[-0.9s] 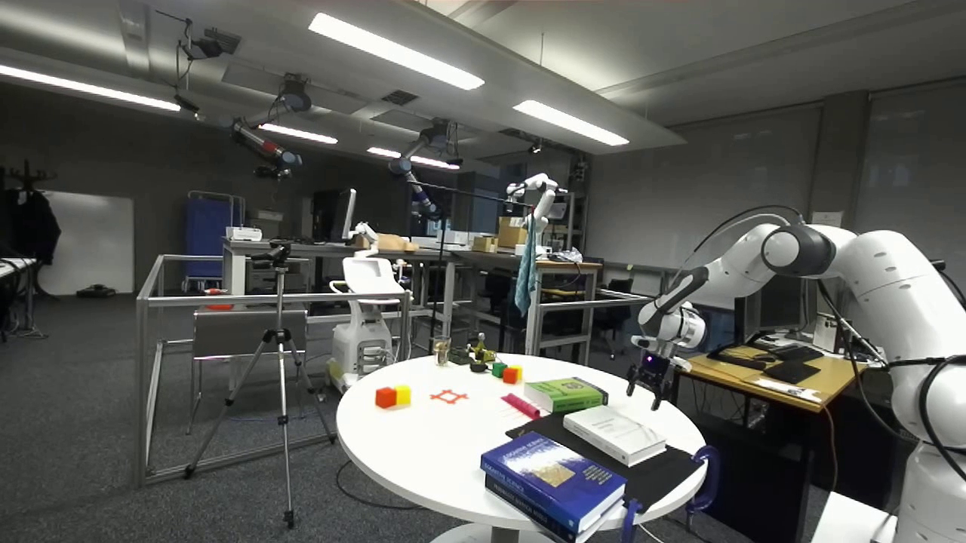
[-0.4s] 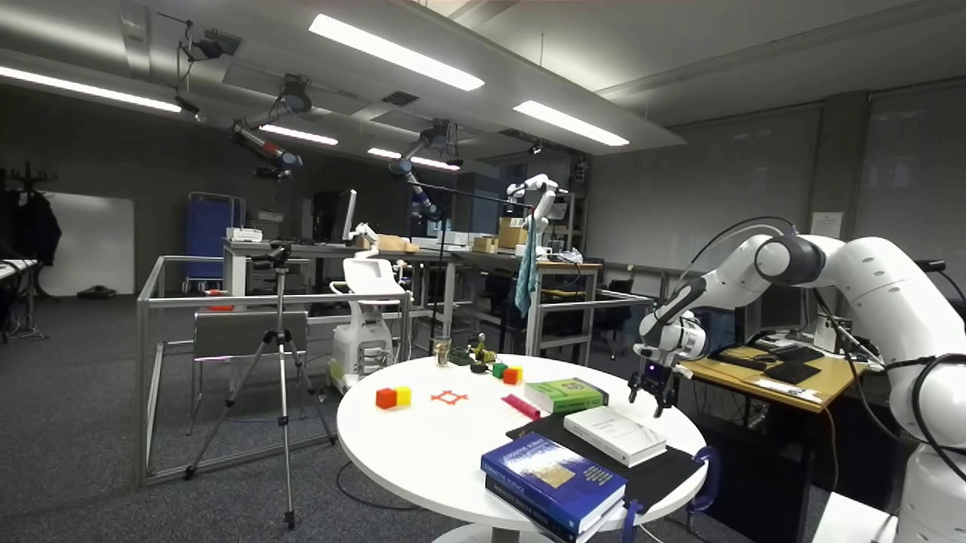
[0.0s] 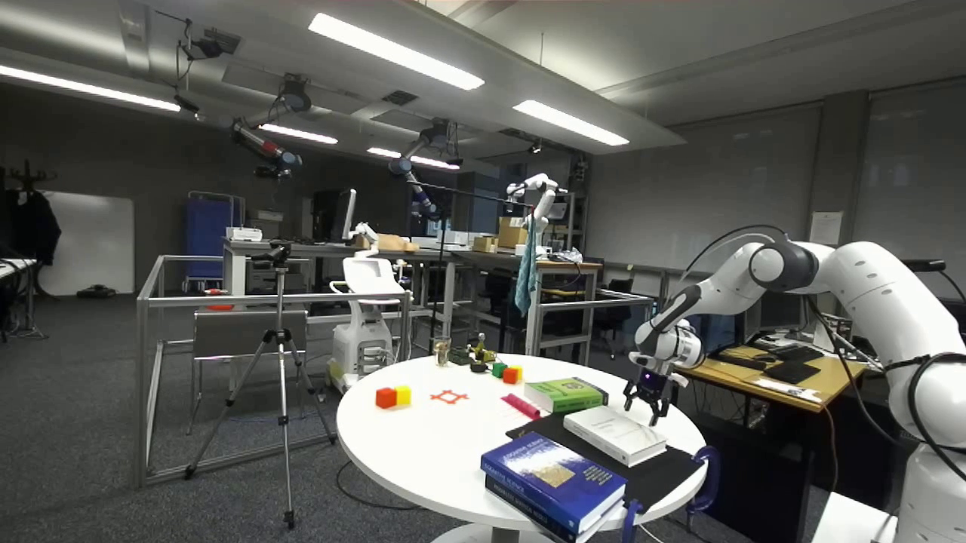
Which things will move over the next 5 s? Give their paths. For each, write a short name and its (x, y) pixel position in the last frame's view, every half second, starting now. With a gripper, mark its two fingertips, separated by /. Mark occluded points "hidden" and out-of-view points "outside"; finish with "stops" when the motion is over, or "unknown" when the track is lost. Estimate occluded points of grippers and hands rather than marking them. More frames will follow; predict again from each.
gripper: (628, 411)/(651, 426) (620, 411)/(643, 425) (618, 411)/(641, 425) (619, 413)/(640, 428) (617, 419)/(640, 432) (612, 420)/(635, 433) (608, 420)/(632, 433) (605, 421)/(629, 434) stops

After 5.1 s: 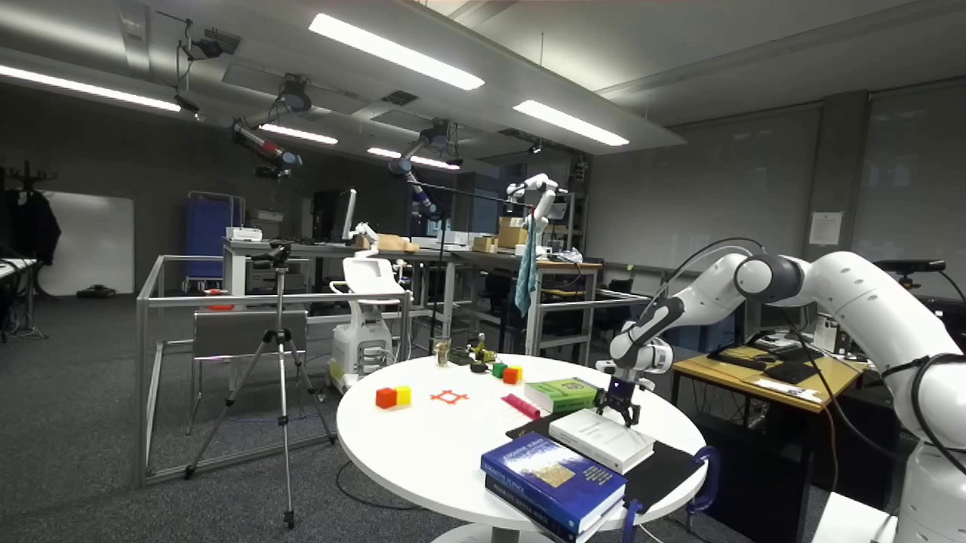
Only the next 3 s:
gripper: (599, 421)/(624, 434) (595, 412)/(620, 425) (592, 391)/(615, 405) (591, 370)/(616, 386) (588, 348)/(607, 368) (586, 327)/(594, 347) (613, 321)/(614, 339)

